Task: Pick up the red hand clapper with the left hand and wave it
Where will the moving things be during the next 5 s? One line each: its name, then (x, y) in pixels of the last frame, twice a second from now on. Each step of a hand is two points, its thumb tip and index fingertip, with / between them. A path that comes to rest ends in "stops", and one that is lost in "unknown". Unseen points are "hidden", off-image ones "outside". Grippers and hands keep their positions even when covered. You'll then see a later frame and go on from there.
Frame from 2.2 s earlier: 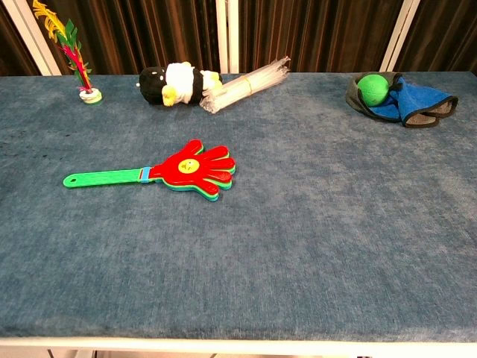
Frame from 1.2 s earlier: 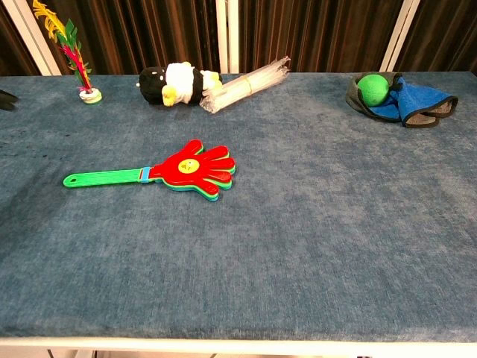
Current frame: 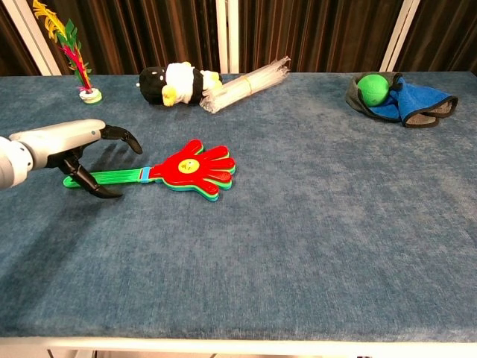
red hand clapper with green handle: (165, 172) (165, 172) (165, 172) (167, 165) (165, 151) (146, 129) (143, 128) (143, 130) (120, 107) (61, 33) (97, 72)
left robot hand: (122, 195)/(141, 153) (139, 190)/(147, 160) (143, 188)/(150, 162) (145, 179)/(150, 157) (144, 161)/(143, 144) (139, 146)/(133, 120) (141, 151)/(130, 121) (139, 155)/(127, 127) (116, 129)/(118, 113) (87, 74)/(101, 72) (86, 117)/(106, 102)

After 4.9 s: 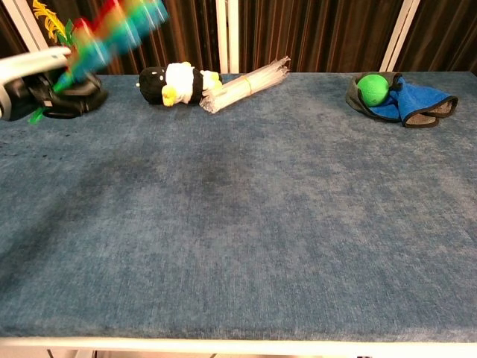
red hand clapper with green handle: (91, 54) (121, 143) (22, 10) (68, 67) (112, 119) (63, 40) (120, 88) (110, 77) (62, 33) (120, 116) (132, 135)
left robot hand: (83, 109)/(103, 95) (98, 148)/(116, 130) (61, 46)/(74, 45) (79, 88)/(94, 79) (100, 127)/(116, 111) (85, 81)/(95, 79) (104, 129)/(119, 116) (102, 117)/(117, 107) (86, 70)/(100, 69) (98, 145)/(113, 130) (108, 154)/(118, 137)

